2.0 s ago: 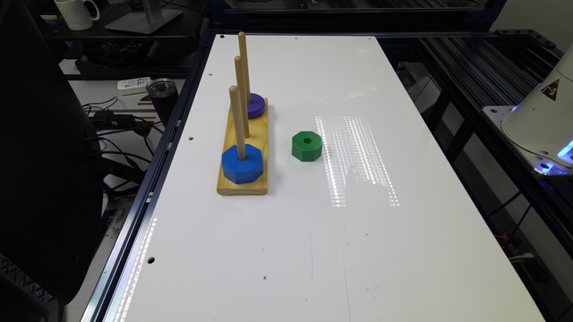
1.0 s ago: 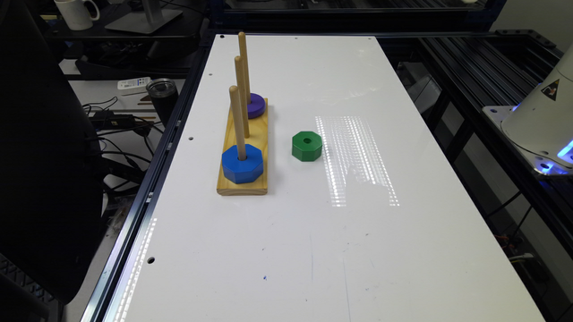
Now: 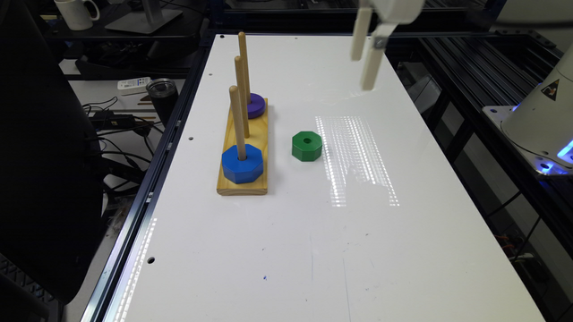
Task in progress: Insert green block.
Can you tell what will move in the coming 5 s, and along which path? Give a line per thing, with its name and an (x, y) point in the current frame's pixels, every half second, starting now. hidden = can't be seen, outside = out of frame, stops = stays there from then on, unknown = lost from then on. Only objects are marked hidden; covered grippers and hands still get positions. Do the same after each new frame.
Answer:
gripper: (359, 58) (321, 88) (308, 100) (308, 100) (308, 100) (308, 116) (306, 130) (305, 143) stops

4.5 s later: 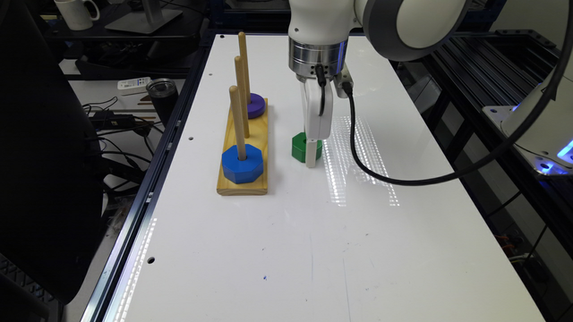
green octagonal block: (307, 148) (307, 148) (307, 148) (307, 148) (307, 148) (305, 144) (307, 125) (310, 103) (315, 77) (318, 55) (319, 39)
gripper: (304, 144) (304, 144) (304, 144) (304, 144) (304, 144) (303, 139) (304, 123) (308, 100) (314, 71) (318, 46) (318, 31)

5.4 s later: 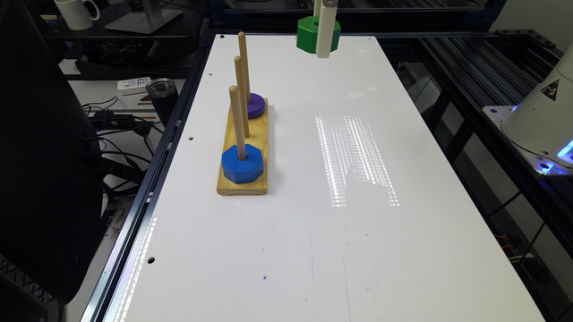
green octagonal block: (318, 35) (318, 35) (318, 36) (314, 38) (310, 41) (300, 45) (282, 52) (264, 60) (252, 65) (245, 68) (245, 68)
gripper: (319, 28) (319, 27) (319, 29) (319, 29) (316, 32) (301, 39) (281, 47) (264, 55) (252, 60) (248, 62) (248, 62)

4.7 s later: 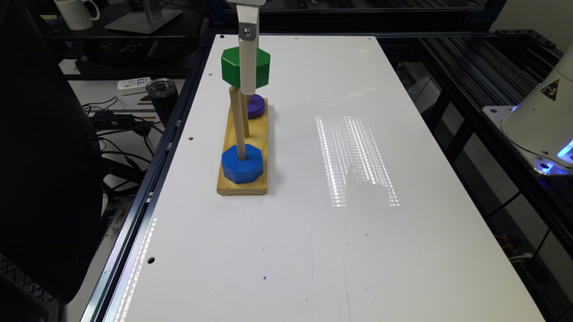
green octagonal block: (245, 68) (245, 68) (246, 68) (242, 66) (240, 73) (236, 72) (231, 74) (226, 77) stops
gripper: (248, 62) (248, 62) (249, 62) (244, 60) (242, 68) (239, 67) (228, 70) stops

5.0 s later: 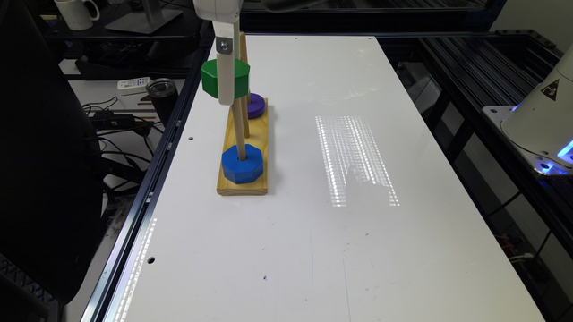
green octagonal block: (225, 79) (230, 80) (231, 67) (227, 72) (224, 77) (223, 78) (225, 78) (229, 79) (228, 81) (226, 83) (225, 85)
gripper: (228, 73) (232, 74) (233, 61) (227, 73) (226, 73) (226, 72) (228, 73) (231, 74) (235, 78) (222, 78) (221, 79)

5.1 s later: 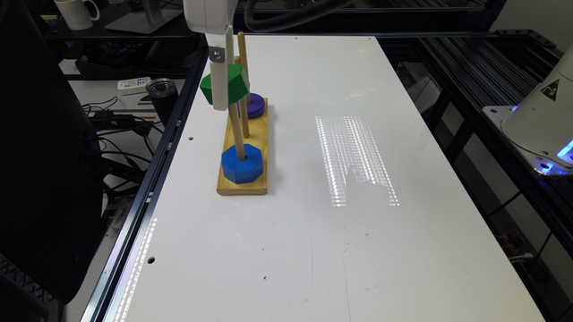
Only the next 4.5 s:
green octagonal block: (225, 85) (227, 87) (227, 87) (227, 87) (230, 93) (230, 93) (231, 95) (231, 95) (235, 118) (238, 142)
gripper: (222, 79) (224, 81) (224, 81) (224, 82) (230, 88) stops

